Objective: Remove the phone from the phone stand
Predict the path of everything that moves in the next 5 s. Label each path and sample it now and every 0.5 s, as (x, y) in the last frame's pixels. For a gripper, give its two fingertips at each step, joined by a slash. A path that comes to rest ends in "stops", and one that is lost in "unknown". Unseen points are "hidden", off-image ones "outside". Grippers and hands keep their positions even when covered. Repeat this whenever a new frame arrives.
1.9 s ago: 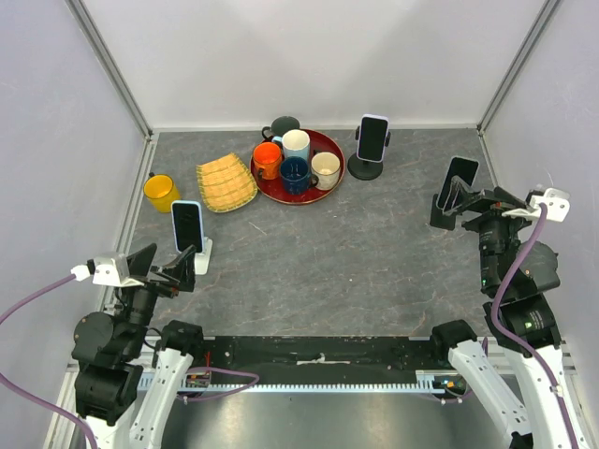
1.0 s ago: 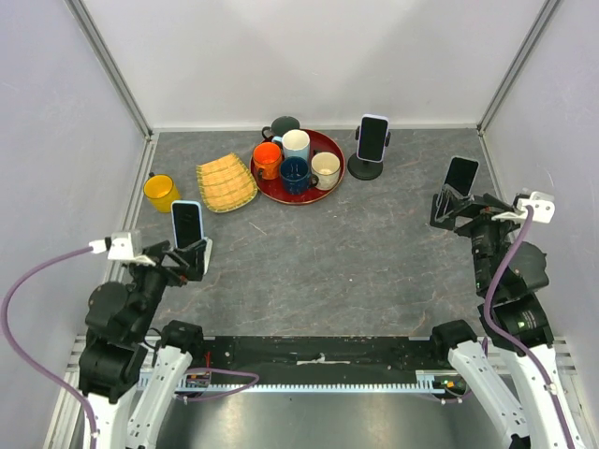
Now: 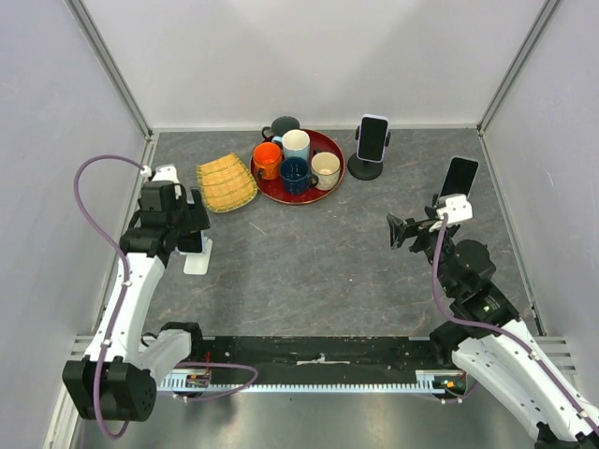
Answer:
phone in light blue case: (188, 226) (188, 226) (188, 226) (188, 226) (188, 226) (189, 223) (194, 214) (221, 215) (263, 235) (279, 236) (282, 238)
robot's left gripper: (170, 223)/(203, 216) (165, 212)/(198, 210) (172, 213)/(204, 212) (174, 216)/(205, 215) (175, 216)/(202, 215) (173, 217)/(201, 216) (176, 205)/(204, 204) (204, 206)/(225, 198) (255, 228)/(272, 218) (271, 225)/(286, 213) (272, 233)/(286, 220)
robot's right gripper: (388, 215)/(422, 206) (391, 214)/(427, 205) (389, 215)/(425, 205) (389, 215)/(424, 205) (389, 215)/(425, 205) (388, 215)/(424, 204) (365, 224)/(396, 209) (332, 233)/(355, 214) (289, 248)/(306, 233) (277, 251)/(292, 238) (286, 248)/(287, 247)

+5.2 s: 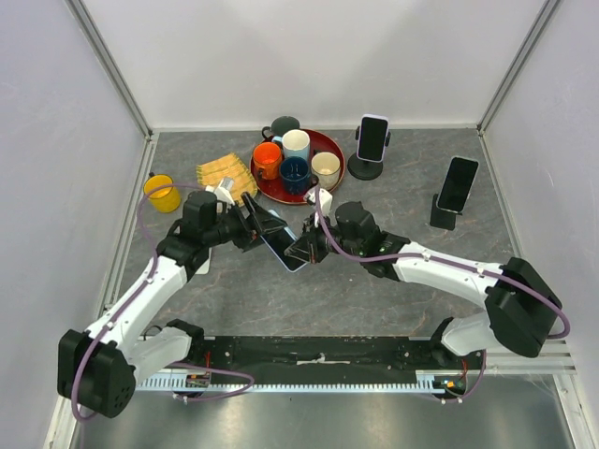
phone in light blue case: (284, 241) (299, 249) (276, 244) (262, 242) stops
robot's left gripper: (270, 236)/(284, 223) (218, 223)/(242, 220) (208, 241)/(235, 242) (207, 241)/(235, 242) (209, 242)/(236, 245) (206, 243)/(235, 245) (195, 244)/(224, 241) (203, 235)/(233, 234) (207, 226)/(238, 230) stops
robot's right gripper: (287, 250)/(289, 249) (302, 259)/(303, 259) (266, 248)/(268, 248) (258, 248)/(262, 250) (258, 248)/(278, 258) (297, 237)/(327, 237) (417, 160)/(450, 171) (460, 158)/(490, 175) (452, 157)/(484, 167) (446, 169)/(476, 177) (445, 171)/(474, 178)

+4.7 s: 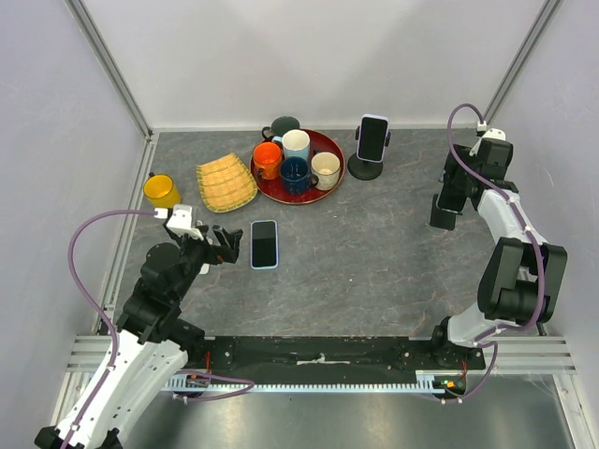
black phone: (458, 184) (458, 184) (458, 182) (452, 172) (420, 165) (374, 180) (348, 199) (342, 209) (329, 222) (308, 231) (291, 232)
robot's left gripper: (209, 225)/(240, 229) (210, 226)/(242, 230) (212, 227)/(243, 230) (219, 228)/(249, 233) (253, 215)/(279, 222) (301, 201)/(323, 213) (315, 202)/(336, 214) (330, 218)/(334, 220) (326, 225)/(326, 225) (298, 241)/(298, 241) (285, 243)/(285, 243)
robot's right gripper: (445, 173)/(474, 180) (446, 171)/(474, 178) (447, 171)/(475, 177) (455, 159)/(484, 166) (407, 149)/(434, 151) (361, 164)/(384, 168) (334, 184)/(355, 188) (331, 192)/(352, 196) (328, 195)/(351, 198) (344, 185)/(371, 187) (347, 188)/(375, 188)

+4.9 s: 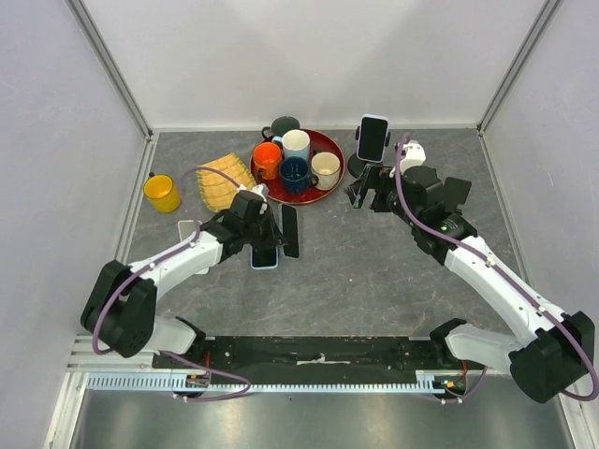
black phone: (290, 231) (296, 236) (297, 237) (295, 240) stops
robot's left gripper: (285, 241)/(285, 241) (292, 246)/(292, 246) (292, 247)/(294, 246) (285, 248)/(291, 246) (280, 251)/(291, 247) (282, 245)/(294, 242) (263, 219)/(286, 216) (205, 208)/(240, 209) (198, 228)/(232, 230) (202, 231)/(236, 234) (202, 231)/(236, 234)
robot's right gripper: (347, 188)/(375, 188) (347, 188)/(376, 188) (348, 189)/(377, 189) (349, 190)/(378, 189) (349, 191)/(378, 191) (349, 191)/(378, 191) (356, 188)/(387, 186) (370, 146)/(402, 146) (379, 125)/(399, 117) (365, 124)/(377, 116) (369, 125)/(370, 123)

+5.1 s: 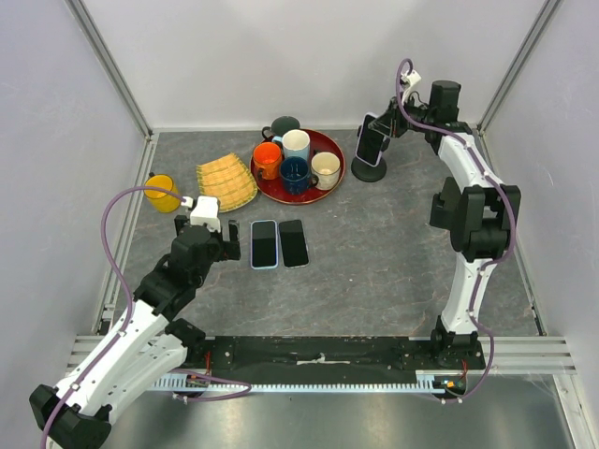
phone in lavender case: (372, 140) (389, 169) (372, 195) (357, 205) (357, 205) (357, 205) (357, 205) (357, 205) hidden hidden hidden
black round-base phone stand: (371, 158) (388, 190) (376, 210) (362, 220) (361, 222) (361, 222) (361, 222) (361, 222) (360, 223) (360, 227) (359, 232)
robot's left gripper: (202, 231)/(236, 234) (205, 230)/(238, 233) (224, 224)/(255, 228) (243, 213)/(272, 218) (261, 210)/(290, 218) (292, 199)/(323, 207) (335, 190)/(368, 202) (342, 187)/(374, 201) (347, 193)/(365, 202) (356, 199)/(360, 201) (354, 206)/(358, 208)
robot's right gripper: (370, 126)/(372, 125) (388, 153)/(391, 152) (374, 179)/(377, 178) (359, 189)/(363, 188) (347, 184)/(371, 182) (372, 172)/(408, 175) (414, 197)/(447, 206) (409, 208)/(442, 216) (407, 211)/(440, 217) (389, 215)/(419, 213) (364, 232)/(388, 223)

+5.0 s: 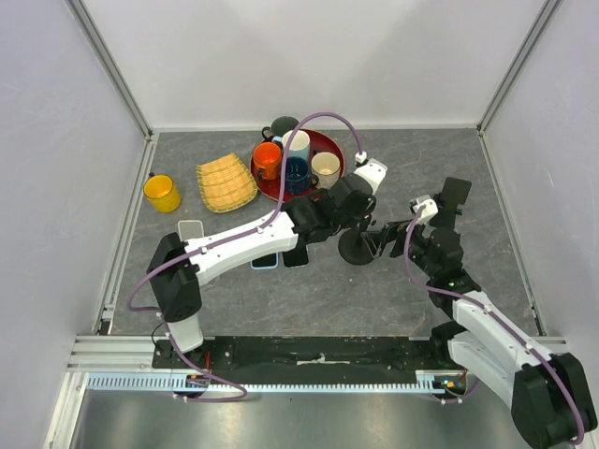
phone in lavender case: hidden hidden (346, 210) (346, 210) (347, 212) (346, 216) hidden hidden hidden (283, 203) (261, 212)
black round-base phone stand: (358, 233) (358, 237) (355, 239) (355, 240) (358, 241) (359, 246) (361, 247) (364, 247) (373, 237) (389, 211) (399, 194)
robot's left gripper: (353, 206)/(357, 209) (353, 209)/(357, 212) (353, 207)/(357, 210) (350, 207)/(354, 210) (347, 214)/(351, 216) (339, 220)/(344, 222) (340, 220)/(344, 221) (340, 197)/(345, 198) (321, 177)/(325, 178) (275, 206)/(280, 207) (252, 214)/(257, 215)
robot's right gripper: (362, 233)/(386, 224) (351, 234)/(368, 224) (349, 227)/(355, 223) (349, 228)/(354, 223) (350, 229)/(357, 224) (349, 234)/(356, 229) (351, 235)/(358, 231) (362, 233)/(370, 230) (373, 225)/(380, 224) (394, 194)/(402, 195) (397, 179)/(412, 180)

